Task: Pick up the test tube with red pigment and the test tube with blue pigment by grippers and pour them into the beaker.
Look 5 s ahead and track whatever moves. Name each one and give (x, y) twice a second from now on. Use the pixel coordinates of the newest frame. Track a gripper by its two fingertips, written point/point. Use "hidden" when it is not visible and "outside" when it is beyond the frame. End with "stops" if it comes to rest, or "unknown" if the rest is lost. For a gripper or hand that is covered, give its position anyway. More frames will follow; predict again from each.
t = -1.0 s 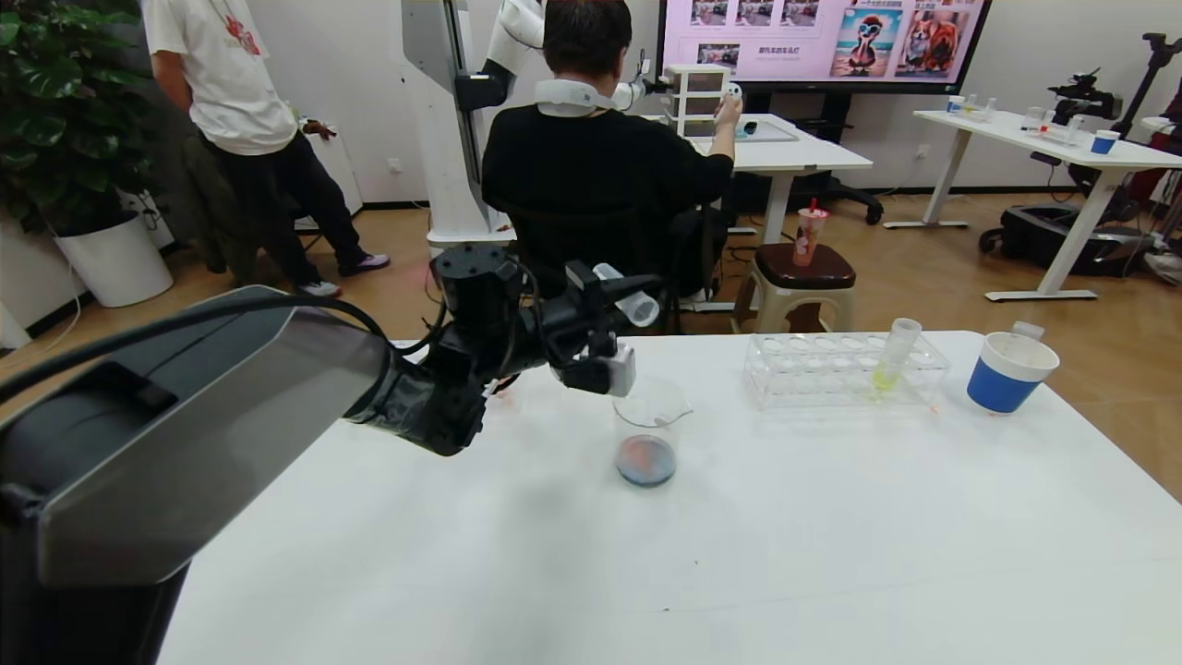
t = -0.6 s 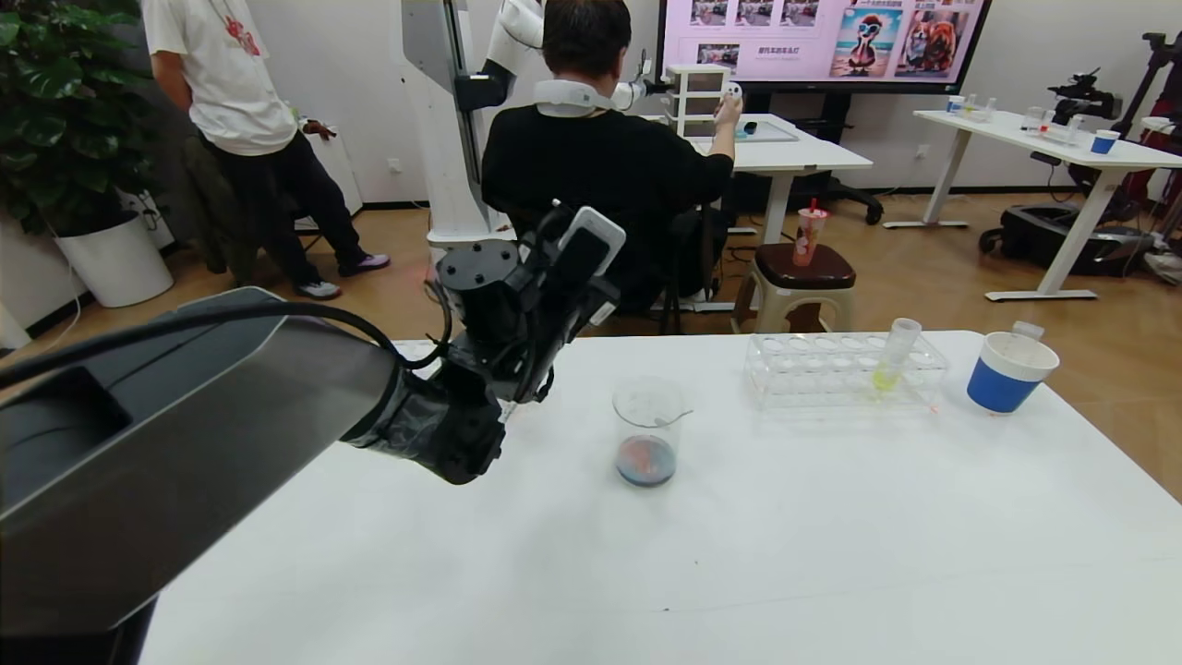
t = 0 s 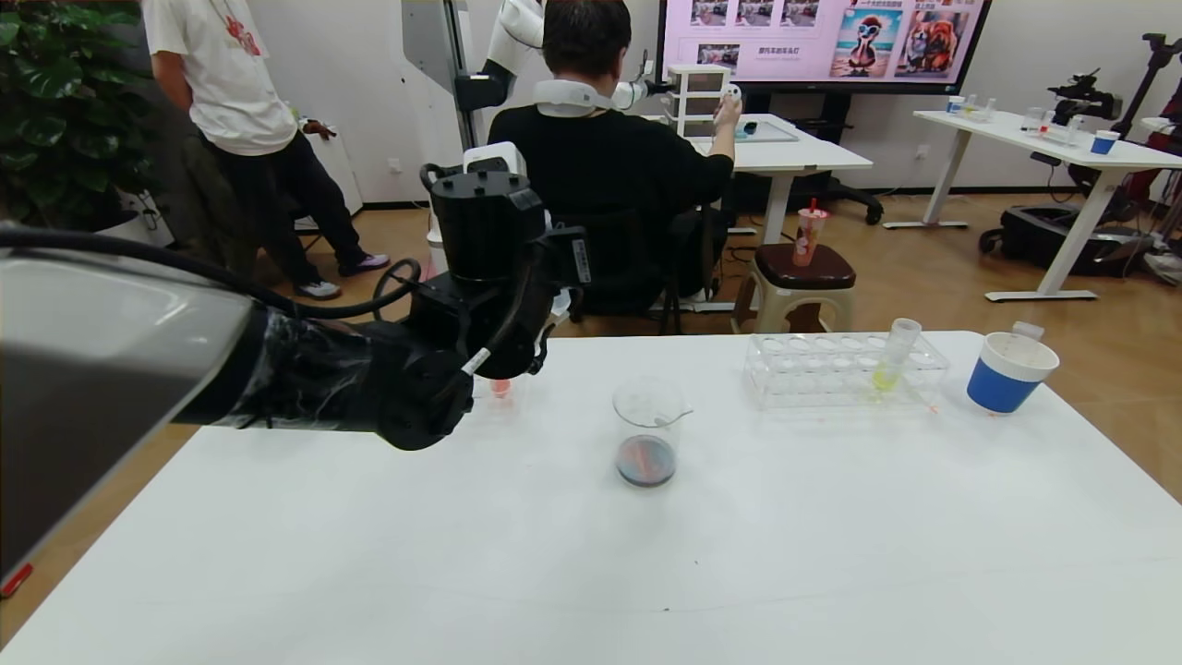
clear empty test tube: hidden (392, 279) (153, 277) (185, 292) (230, 322) (255, 346) (261, 363) (263, 369) (268, 371) (275, 372) (281, 373)
robot's left gripper: (539, 234)/(563, 230) (388, 249)/(413, 246) (158, 248)/(186, 243) (165, 268)/(190, 263) (233, 290)/(254, 286) (255, 331)/(275, 327) (259, 341)/(279, 337) (254, 338)/(275, 334) (252, 340)/(275, 336) (227, 343)/(301, 328) (280, 282)/(354, 273)

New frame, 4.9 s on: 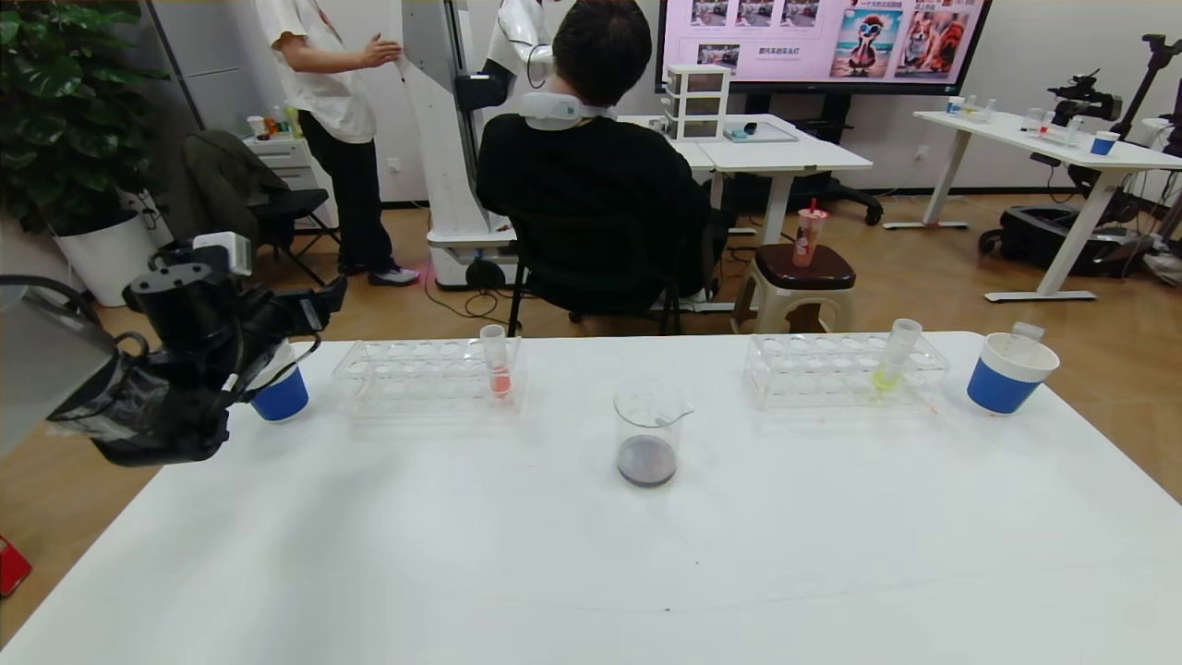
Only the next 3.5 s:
robot's left gripper: (268, 291)/(341, 281) (315, 226)/(395, 224) (205, 177)/(318, 185) outside/(57, 174) outside outside outside outside

